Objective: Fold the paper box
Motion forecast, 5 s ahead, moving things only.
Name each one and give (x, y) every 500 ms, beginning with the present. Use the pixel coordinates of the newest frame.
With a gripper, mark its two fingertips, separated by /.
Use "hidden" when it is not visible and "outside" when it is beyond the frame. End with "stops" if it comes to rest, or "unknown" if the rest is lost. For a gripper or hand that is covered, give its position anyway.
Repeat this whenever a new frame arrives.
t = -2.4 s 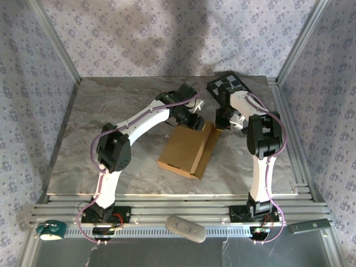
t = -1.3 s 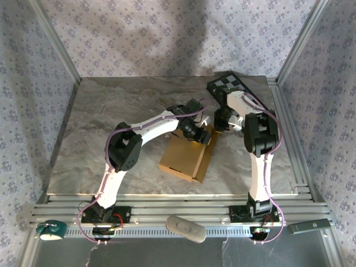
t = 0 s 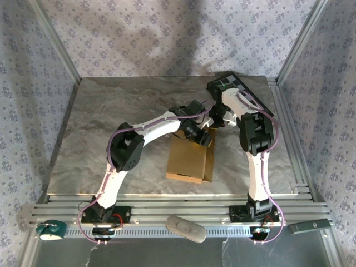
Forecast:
brown cardboard box: (191, 155) (191, 155) (190, 155) (187, 152) (185, 146) (185, 145) (185, 145) (184, 145) (183, 144) (182, 143) (182, 141)
robot's left gripper: (203, 144)/(208, 145) (202, 142)/(208, 144) (201, 142)/(207, 144) (199, 140)/(205, 142) (186, 123)/(196, 122) (157, 135)/(166, 133) (163, 138)/(169, 136) (164, 138)/(167, 137) (161, 137)/(165, 136) stops
robot's right gripper: (212, 127)/(212, 128) (221, 108)/(224, 115) (211, 127)/(217, 135) (209, 131)/(214, 137) (211, 141)/(217, 148) (208, 144)/(214, 152) (208, 144)/(213, 152) (209, 140)/(215, 149) (202, 138)/(208, 146) (201, 143)/(206, 150) (199, 147)/(203, 151)

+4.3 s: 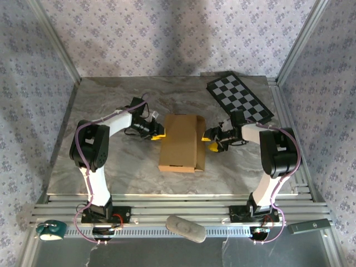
brown cardboard box: (182, 144) (182, 142) (181, 139) (181, 136) (184, 132) (185, 129) (186, 127) (186, 126) (185, 124) stops
robot's left gripper: (161, 138)/(164, 136) (161, 138)/(164, 136) (160, 138)/(163, 136) (157, 136)/(163, 132) (160, 136)/(165, 132) (163, 136)/(168, 132) (169, 138)/(174, 132) (172, 139)/(176, 133) (153, 125)/(158, 118) (145, 89)/(150, 87) (154, 90)/(159, 92)
robot's right gripper: (202, 140)/(207, 147) (199, 146)/(204, 151) (199, 150)/(200, 151) (200, 134)/(200, 134) (202, 128)/(202, 128) (200, 122)/(200, 122) (197, 115)/(197, 115) (188, 116)/(188, 116) (190, 114)/(190, 114) (191, 113)/(191, 113) (192, 111)/(192, 111)

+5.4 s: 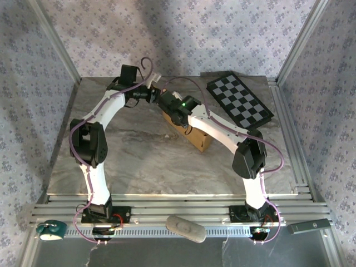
robot's left gripper: (162, 93)/(166, 96) (164, 91)/(167, 93) (154, 95)/(160, 101) (161, 85)/(166, 92) (165, 88)/(169, 93) (165, 88)/(168, 91) (166, 88)/(168, 90) (165, 94)/(166, 95) (163, 89)/(166, 92) (164, 88)/(166, 91) (165, 92)/(166, 93)

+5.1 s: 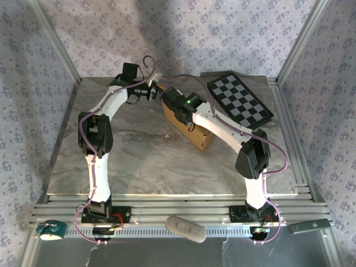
brown cardboard box: (187, 120) (188, 120) (188, 120) (189, 120) (190, 119) (193, 118) (196, 117) stops
robot's right gripper: (192, 111)/(193, 111) (193, 111)/(193, 110) (191, 113)/(193, 111) (187, 117)/(195, 110) (205, 115)/(214, 115) (226, 127)/(231, 135) (226, 113)/(229, 123) (222, 113)/(224, 123) (221, 112)/(224, 123) (220, 112)/(223, 124) (219, 115)/(223, 125)

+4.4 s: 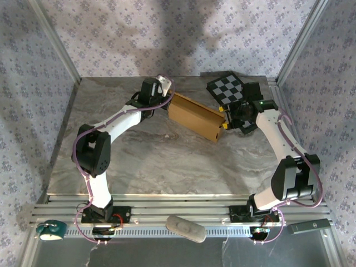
brown cardboard box: (196, 117) (197, 118) (197, 119) (197, 120) (198, 120) (199, 118) (201, 115) (201, 114) stops
robot's right gripper: (220, 112)/(223, 124) (220, 114)/(223, 124) (221, 120)/(224, 125) (223, 124)/(225, 126) (223, 120)/(231, 132) (222, 116)/(222, 133) (221, 112)/(220, 127) (224, 100)/(223, 117) (220, 102)/(219, 120) (228, 103)/(226, 119) (230, 106)/(229, 119)

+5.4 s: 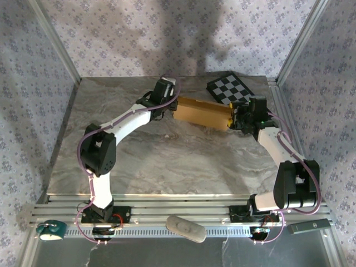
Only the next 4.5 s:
robot's left gripper: (171, 99)/(174, 100) (163, 100)/(178, 102) (166, 105)/(182, 107) (166, 114)/(182, 114) (160, 101)/(172, 89) (175, 107)/(179, 100) (176, 108)/(178, 104) (177, 109)/(178, 107) stops
robot's right gripper: (230, 107)/(229, 120) (232, 107)/(230, 119) (234, 105)/(233, 117) (233, 104)/(231, 115) (233, 104)/(231, 115) (233, 104)/(231, 115) (232, 104)/(231, 115) (232, 104)/(231, 116) (232, 104)/(231, 117) (236, 105)/(237, 116)

